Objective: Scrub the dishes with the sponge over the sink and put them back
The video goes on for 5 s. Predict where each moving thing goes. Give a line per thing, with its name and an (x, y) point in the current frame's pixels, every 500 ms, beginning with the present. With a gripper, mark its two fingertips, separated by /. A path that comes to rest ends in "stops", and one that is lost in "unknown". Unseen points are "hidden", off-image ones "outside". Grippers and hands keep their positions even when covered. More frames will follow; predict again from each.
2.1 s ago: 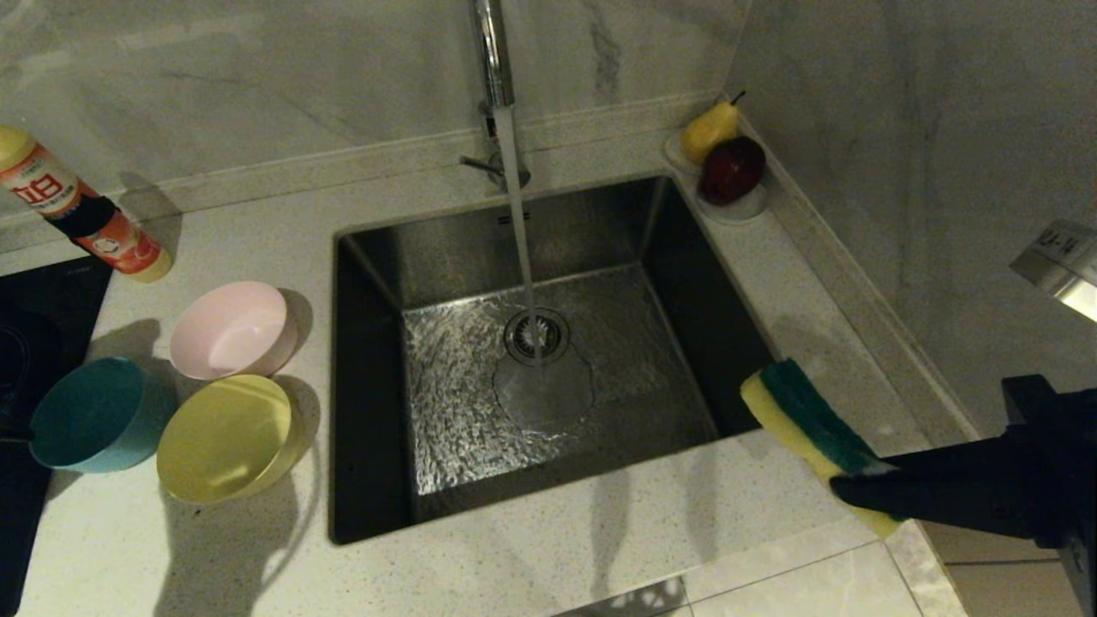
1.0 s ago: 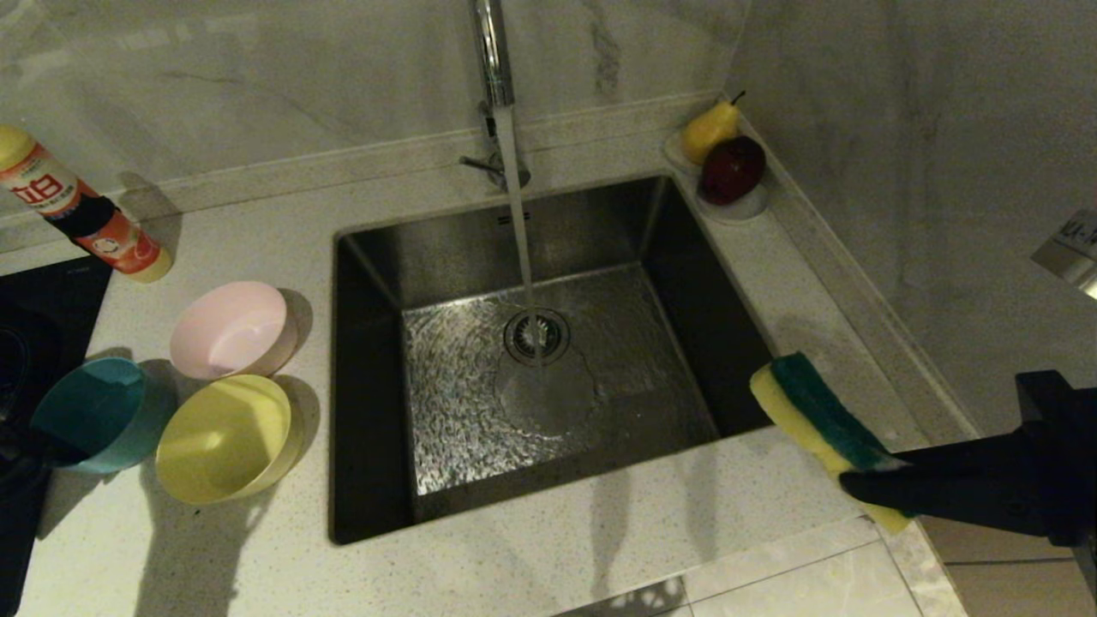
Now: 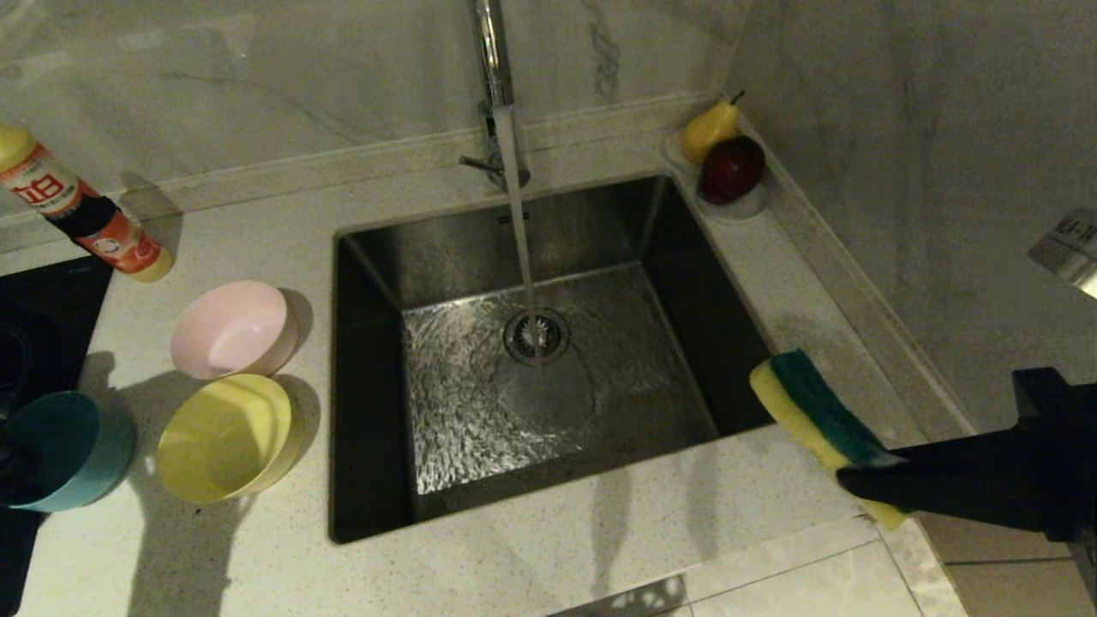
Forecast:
teal bowl: (63, 451) (38, 341) (12, 232) (197, 224) (396, 276) (485, 295) (504, 302) (515, 290) (517, 286) (507, 283) (471, 251)
yellow and green sponge: (835, 437) (834, 434) (833, 431) (838, 422) (842, 400) (839, 392) (836, 392) (836, 393) (836, 397) stops
robot's left gripper: (24, 490)/(27, 487) outside outside (188, 242)/(191, 240) (362, 283)/(365, 282) (444, 302)/(446, 302) (459, 303)/(461, 302) (470, 291)/(473, 290) (472, 289)/(474, 288) (468, 289)/(470, 289) (454, 287)/(456, 286)
robot's right gripper: (833, 408)/(833, 406) (832, 409)/(833, 407) (834, 399)/(834, 397) (842, 394)/(843, 392) (846, 362)/(846, 360) (843, 362)/(843, 360) (841, 360)/(841, 359) (841, 360)/(841, 358) (840, 364)/(840, 362) (841, 366)/(841, 364) (851, 372)/(851, 370)

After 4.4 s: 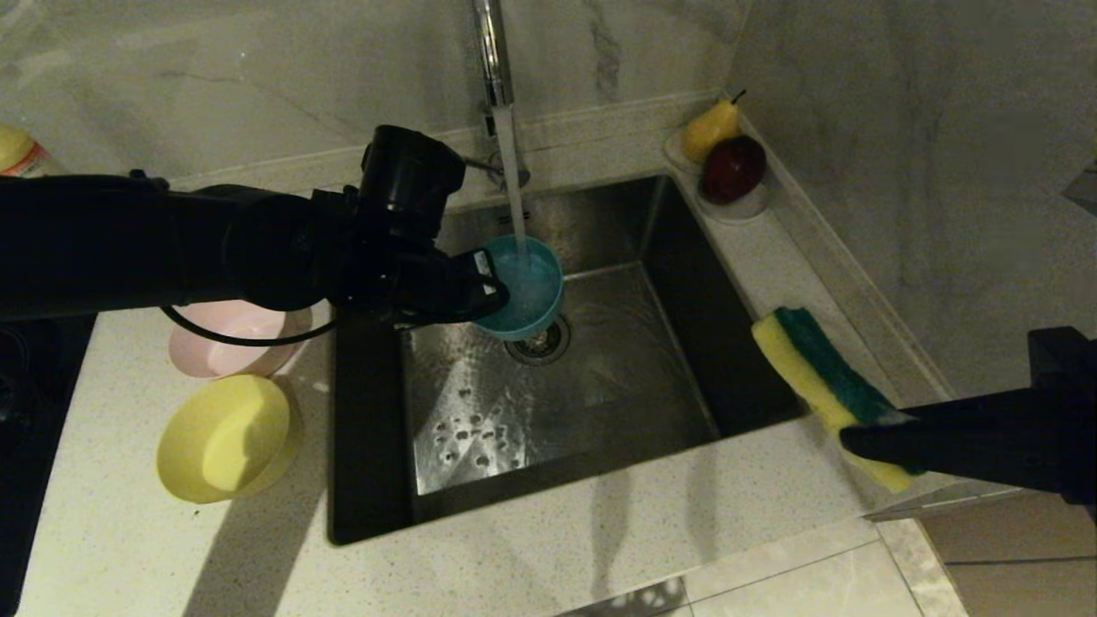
teal bowl: (514, 290) (478, 257) (442, 225) (411, 186) (390, 134) (366, 95) (320, 55) (286, 26) (335, 151) (383, 277) (435, 282)
yellow and green sponge: (836, 399) (842, 401) (848, 403) (851, 408) (845, 419) (820, 422) (808, 422) (801, 423) (781, 413) (761, 404) (681, 401)
robot's left gripper: (468, 290)/(471, 289) (461, 287)/(463, 286) (421, 260)/(424, 259) (354, 175)/(357, 174) (351, 124)/(354, 123) (314, 65)/(317, 64) (266, 19)/(270, 18) outside (272, 90)/(276, 89) (334, 266)/(338, 266) (390, 246)/(393, 246)
robot's right gripper: (841, 365)/(841, 363) (848, 371)/(848, 369) (857, 367)/(857, 365) (856, 377)/(856, 375) (849, 386)/(849, 384) (818, 385)/(819, 383) (808, 390)/(809, 388) (804, 391)/(804, 390) (816, 380)/(816, 378) (795, 365)/(794, 364) (688, 361)/(688, 360)

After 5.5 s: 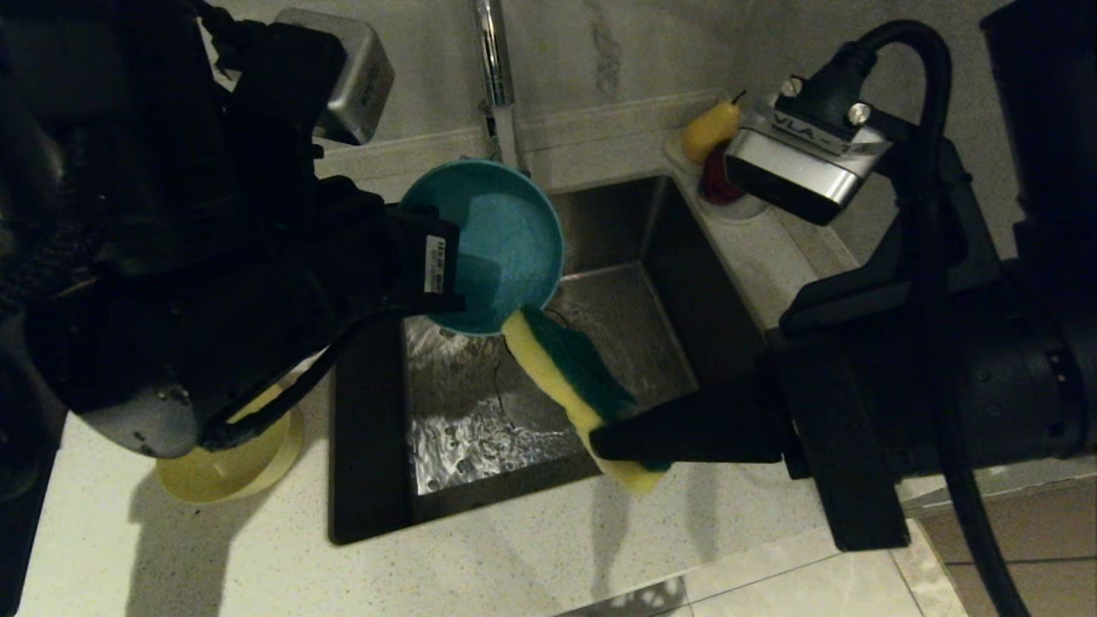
teal bowl: (478, 247) (495, 260) (487, 261) (476, 273) (454, 250) (454, 249) (458, 259) (462, 272) (465, 285) (456, 261) (457, 248)
yellow and green sponge: (584, 398) (534, 386) (507, 350) (498, 333) (538, 331) (525, 297) (517, 279) (516, 272) (515, 264) (514, 286) (494, 305)
robot's left gripper: (423, 203)/(427, 204) (440, 212)/(443, 214) (428, 212)/(432, 213) (417, 223)/(421, 224) (397, 203)/(401, 204) (392, 200)/(396, 201) (416, 204)/(420, 205) (417, 215)/(421, 216) (411, 228)/(416, 230) (401, 204)/(405, 206) (399, 192)/(404, 193)
robot's right gripper: (591, 369)/(592, 368) (537, 357)/(539, 357) (512, 327)/(514, 327) (508, 312)/(510, 312) (539, 305)/(541, 306) (526, 268)/(528, 268) (501, 274)/(503, 274) (500, 252)/(503, 252) (505, 210)/(507, 211) (531, 257)/(533, 258) (491, 285)/(493, 285)

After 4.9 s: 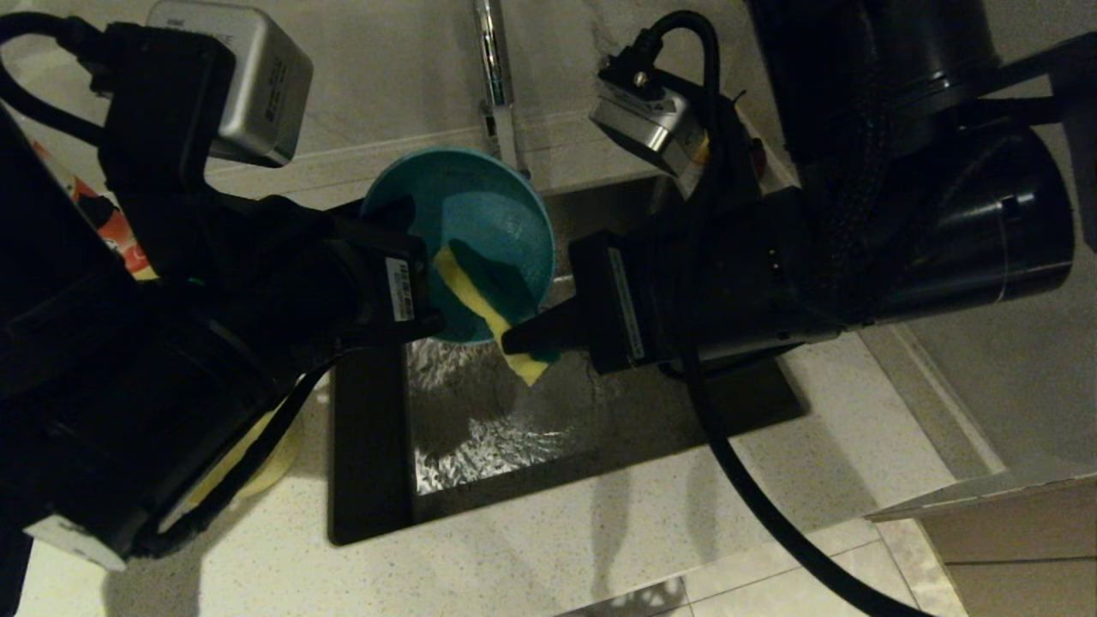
teal bowl: (456, 245) (461, 266) (452, 272) (443, 277) (439, 279) (439, 278) (439, 279) (439, 285) (429, 270) (433, 276) (473, 298)
yellow and green sponge: (495, 308) (487, 280) (491, 295) (495, 314) (494, 312) (488, 292) (485, 273) (499, 265) (513, 281) (628, 216) (710, 195)
robot's left gripper: (399, 192)/(403, 193) (403, 212)/(407, 213) (403, 235)/(407, 236) (388, 229)/(392, 230) (379, 218)/(384, 218) (376, 203)/(380, 205) (384, 222)/(388, 223) (385, 232)/(389, 233) (367, 213)/(371, 213) (377, 233)/(381, 234) (422, 280)/(425, 280)
robot's right gripper: (498, 283)/(500, 283) (471, 249)/(474, 250) (485, 215)/(488, 216) (515, 261)/(517, 261) (481, 317)/(484, 317) (442, 295)/(445, 295) (472, 224)/(475, 224) (496, 191)/(498, 192) (522, 254)/(524, 254) (629, 155)/(630, 156) (711, 137)/(712, 139)

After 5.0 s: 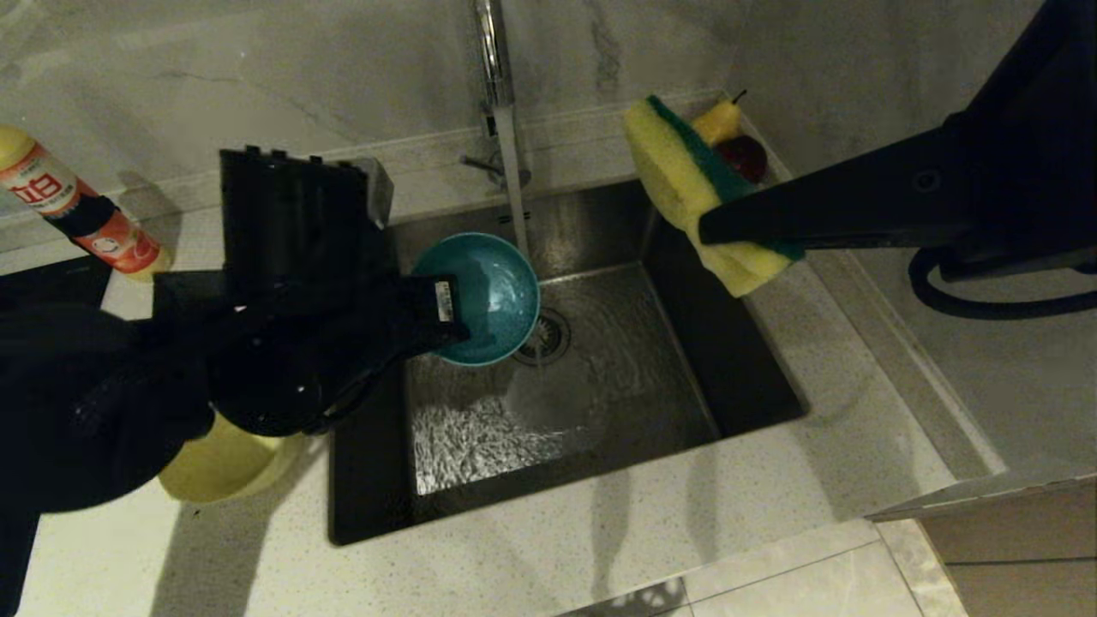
teal bowl: (473, 298) (498, 282) (507, 262) (504, 265) (500, 268) (481, 254) (451, 224) (394, 153) (333, 77) (272, 19) (270, 27)
yellow and green sponge: (710, 195) (733, 194) (742, 197) (740, 202) (738, 207) (741, 228) (742, 245) (745, 247) (733, 253) (716, 257) (711, 257)
robot's left gripper: (422, 280)/(425, 280) (451, 288)/(453, 287) (463, 271)/(465, 270) (460, 278)/(462, 277) (457, 280)/(459, 279) (433, 263)/(436, 262) (407, 219)/(409, 218) (341, 131)/(344, 130) (259, 38)/(263, 37) outside outside
robot's right gripper: (711, 137)/(712, 139) (735, 140)/(736, 142) (744, 141)/(744, 142) (747, 148)/(747, 150) (743, 152)/(743, 154) (740, 179)/(741, 180) (743, 195)/(743, 196) (746, 193)/(746, 194) (736, 200)/(737, 201) (716, 208)/(717, 209) (710, 208)/(711, 209)

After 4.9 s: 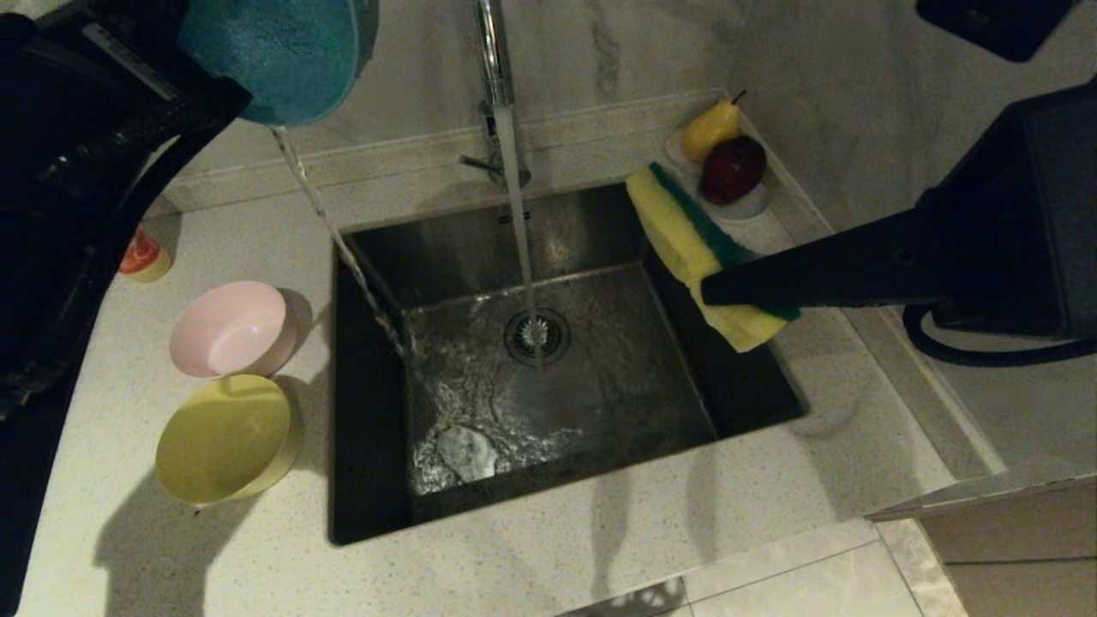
teal bowl: (269, 24) (274, 43) (324, 186) (244, 194) (116, 217) (33, 239) (16, 276) (0, 312) (0, 333) (0, 347) (0, 351)
yellow and green sponge: (710, 257) (718, 254) (737, 244) (764, 242) (757, 268) (749, 278) (751, 286) (753, 293) (759, 289) (765, 284) (771, 281)
robot's left gripper: outside (211, 8)/(215, 6) (286, 186)/(289, 186) (189, 204)/(193, 203) (55, 246)/(58, 244) outside outside outside outside outside outside
robot's right gripper: (710, 208)/(711, 209) (718, 203)/(719, 205) (740, 192)/(741, 194) (766, 194)/(767, 195) (753, 224)/(754, 225) (745, 237)/(745, 238) (747, 250)/(747, 251) (751, 249)/(752, 250) (757, 243)/(757, 244) (762, 242)/(763, 243) (770, 236)/(771, 236)

